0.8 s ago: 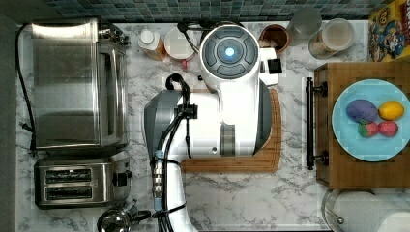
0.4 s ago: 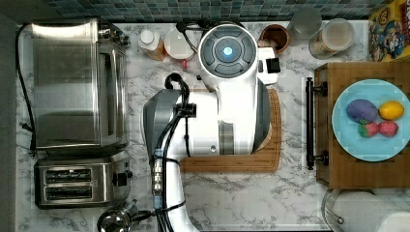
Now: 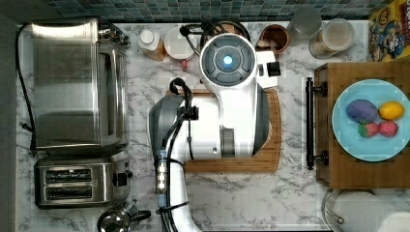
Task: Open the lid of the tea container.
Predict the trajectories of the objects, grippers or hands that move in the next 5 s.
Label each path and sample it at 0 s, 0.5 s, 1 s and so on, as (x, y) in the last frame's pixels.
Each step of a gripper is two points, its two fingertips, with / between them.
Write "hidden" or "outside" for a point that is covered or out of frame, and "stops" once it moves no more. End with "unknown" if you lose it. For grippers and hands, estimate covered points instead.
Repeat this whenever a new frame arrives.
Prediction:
round wooden lid: (249, 129) hidden (249, 129) (249, 129) (249, 129) (249, 129) (249, 129) (249, 129) (249, 129) (241, 127) (235, 122)
gripper: (238, 89)/(232, 85) (248, 117)/(244, 113) (270, 128)/(264, 120) (277, 145)/(258, 123) (272, 138)/(253, 117) (275, 142)/(258, 121) (272, 145)/(255, 125) (266, 139)/(254, 124) (266, 134)/(258, 124) (261, 140)/(253, 130) (251, 128)/(241, 118)

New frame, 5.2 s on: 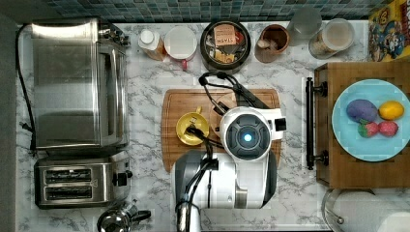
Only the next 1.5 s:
round wooden lid: (233, 119) (225, 123) stops
gripper: (247, 125)/(236, 115) (237, 129)/(224, 119) (238, 133)/(225, 123) (239, 135)/(225, 125)

